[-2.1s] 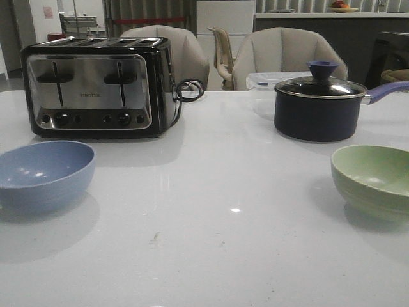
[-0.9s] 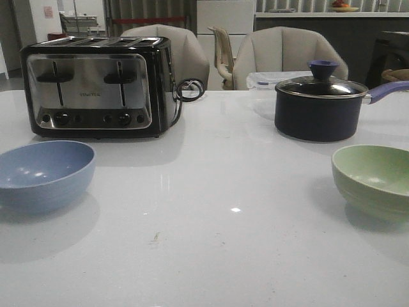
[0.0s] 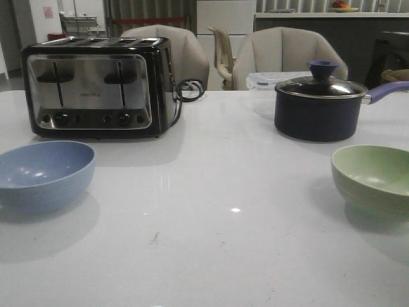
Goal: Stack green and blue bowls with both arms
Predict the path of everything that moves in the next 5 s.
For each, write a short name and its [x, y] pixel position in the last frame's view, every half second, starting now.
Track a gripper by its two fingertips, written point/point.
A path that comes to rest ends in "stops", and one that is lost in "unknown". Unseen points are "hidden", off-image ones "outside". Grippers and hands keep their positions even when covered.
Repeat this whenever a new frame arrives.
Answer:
green bowl: [381, 183] [381, 183] [381, 183] [381, 183] [380, 182] [377, 177] [293, 132] [200, 182] [190, 196] [187, 199] [187, 199]
right gripper: outside outside outside outside [402, 178]/[408, 177] outside [298, 118]/[313, 118] [235, 174]/[252, 171] [216, 179]/[244, 174] [219, 114]/[255, 111] outside

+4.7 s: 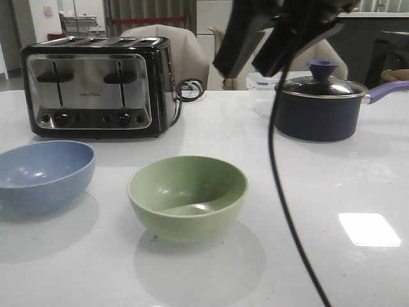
blue bowl: [42, 177] [42, 177] [42, 177] [42, 177] [42, 177] [42, 177] [39, 146] [65, 68] [151, 133] [184, 166] [186, 176]
left gripper: outside outside outside outside [31, 177]/[0, 182] [19, 176]/[0, 181] [6, 139]/[0, 145] [38, 56]/[26, 62] [124, 116]/[112, 120] [161, 122]/[139, 122] [169, 94]/[130, 88]

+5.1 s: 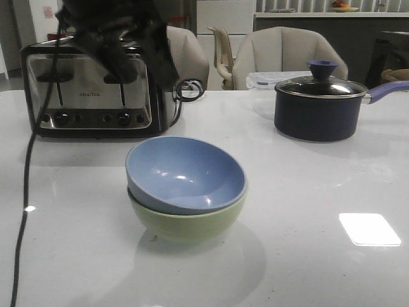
left gripper: [171, 88]/[128, 81] [61, 5]/[22, 7] outside outside outside outside outside outside outside outside outside

